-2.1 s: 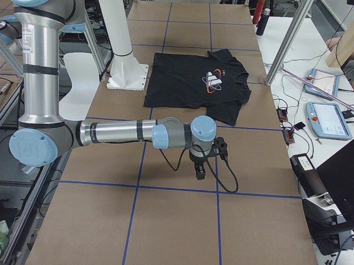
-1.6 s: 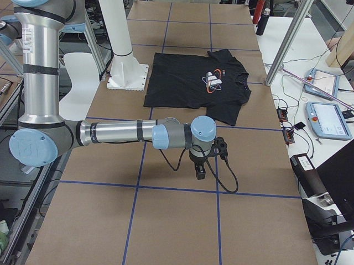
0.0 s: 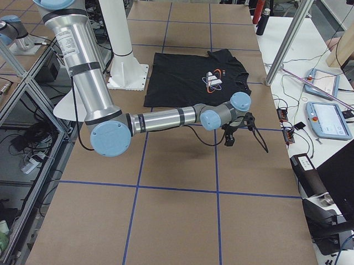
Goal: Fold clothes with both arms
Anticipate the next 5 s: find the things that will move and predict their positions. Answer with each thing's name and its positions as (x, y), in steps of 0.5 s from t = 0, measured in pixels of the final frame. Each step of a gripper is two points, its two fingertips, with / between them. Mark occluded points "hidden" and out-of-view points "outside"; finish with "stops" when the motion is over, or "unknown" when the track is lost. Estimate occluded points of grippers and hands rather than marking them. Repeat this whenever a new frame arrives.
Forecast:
robot's right gripper: (224, 129)/(226, 144) (232, 119)/(235, 132) (233, 118)/(238, 130) (234, 118)/(238, 129) (233, 118)/(236, 128) (233, 120)/(235, 127) (233, 123)/(234, 126) (233, 123)/(234, 123) (232, 103)/(232, 103) (229, 86)/(229, 86) (228, 86)/(228, 86)

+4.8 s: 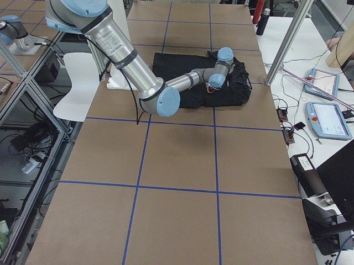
robot's left gripper: outside outside (217, 12)/(214, 15) (224, 31)/(222, 34) (227, 40)/(226, 44) (225, 46)/(225, 48) (226, 48)/(226, 49) (227, 48)/(226, 50) (226, 49)/(226, 51) (226, 48)/(226, 48) (226, 42)/(226, 42)
robot's right gripper: (228, 85)/(228, 85) (226, 84)/(226, 88) (217, 76)/(216, 88) (205, 79)/(204, 91) (203, 81)/(202, 93) stops

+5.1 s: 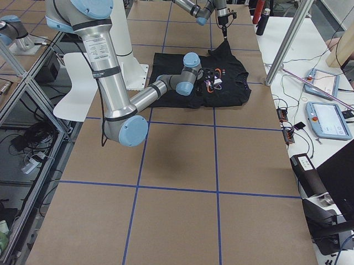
robot's left gripper: (225, 42)/(225, 42) (224, 49)/(224, 49) (221, 59)/(221, 59) (221, 62)/(221, 62) (217, 56)/(218, 56) (210, 46)/(211, 46) (207, 43)/(208, 43) (204, 42)/(205, 41) stops
robot's right gripper: (201, 82)/(201, 95) (201, 83)/(201, 96) (202, 85)/(201, 97) (202, 85)/(201, 98) (197, 83)/(195, 95) (177, 84)/(172, 95) (165, 86)/(159, 97) (160, 89)/(152, 99) (157, 91)/(147, 100) (153, 95)/(144, 103) (151, 99)/(142, 105)

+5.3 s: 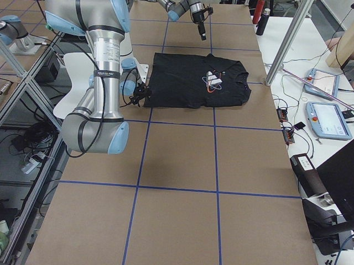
robot's left gripper: (204, 41)/(205, 41) (203, 41)/(204, 41) (202, 41)/(203, 41) (202, 41)/(203, 41) (202, 41)/(203, 41) (202, 41)/(203, 41) (190, 44)/(192, 45) (172, 43)/(175, 45) (161, 48)/(164, 50) (158, 51)/(160, 53) (156, 52)/(158, 54)
robot's right gripper: (149, 101)/(140, 106) (147, 103)/(140, 107) (146, 103)/(140, 107) (146, 104)/(141, 107) (146, 105)/(142, 107) (145, 105)/(145, 105) (145, 103)/(145, 103) (145, 100)/(145, 100) stops

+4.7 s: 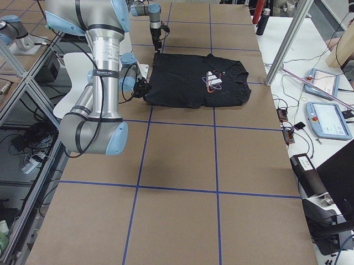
black printed T-shirt: (197, 82) (197, 82) (197, 81) (197, 81) (196, 81) (194, 79) (192, 78) (200, 79) (206, 79) (211, 79) (215, 79)
robot's left gripper: (157, 51)/(159, 54) (155, 52)/(157, 54) (155, 53)/(157, 55) (156, 54)/(156, 54) (156, 51)/(156, 51) (155, 46)/(155, 46) (155, 38)/(155, 38) (167, 33)/(167, 33) (186, 32)/(186, 32) (205, 33)/(205, 33) (220, 36)/(220, 36)
robot's right gripper: (145, 99)/(145, 99) (145, 99)/(145, 99) (145, 100)/(145, 100) (145, 99)/(145, 99) (145, 99)/(145, 99) (143, 94)/(143, 94) (144, 90)/(144, 90) (162, 85)/(162, 85) (184, 82)/(184, 82) (205, 89)/(205, 89) (218, 94)/(218, 94)

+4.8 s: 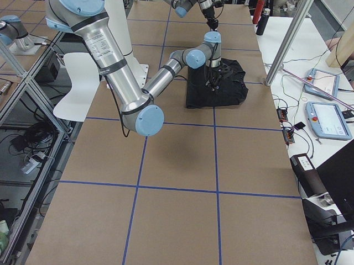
robot's left gripper: (216, 34)/(216, 34) (224, 39)/(224, 39) (228, 41)/(228, 41) (228, 42)/(228, 42) (231, 43)/(231, 43) (234, 45)/(236, 45) (235, 43)/(238, 43) (234, 41)/(237, 41) stops
robot's right gripper: (214, 93)/(214, 93) (226, 99)/(226, 99) (232, 98)/(231, 98) (236, 96)/(236, 96) (239, 98)/(238, 98) (239, 97)/(239, 97) (237, 89)/(232, 94) (213, 91)/(207, 97) (206, 92)/(199, 99) (203, 95)/(195, 101) (199, 98)/(192, 104)

